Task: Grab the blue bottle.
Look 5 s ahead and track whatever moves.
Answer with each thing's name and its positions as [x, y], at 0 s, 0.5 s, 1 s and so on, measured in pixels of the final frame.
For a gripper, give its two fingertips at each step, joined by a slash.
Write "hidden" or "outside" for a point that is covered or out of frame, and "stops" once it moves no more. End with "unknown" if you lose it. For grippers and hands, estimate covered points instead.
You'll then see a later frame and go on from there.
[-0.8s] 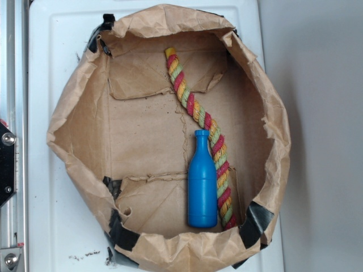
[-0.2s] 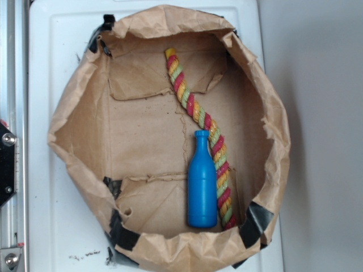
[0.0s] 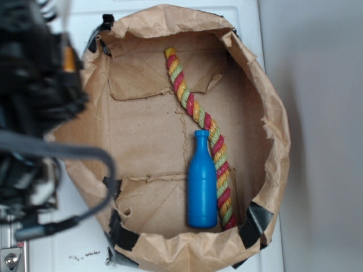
black robot gripper: [69, 62]/[51, 164] [151, 69]/[134, 162] [159, 99]/[145, 170] [162, 106]/[149, 171] [166, 113]/[153, 173] [228, 116]/[219, 173] [233, 119]/[224, 173] [224, 123]/[216, 173] [221, 123]/[213, 174] [202, 138]/[194, 191] [193, 157]/[183, 210]

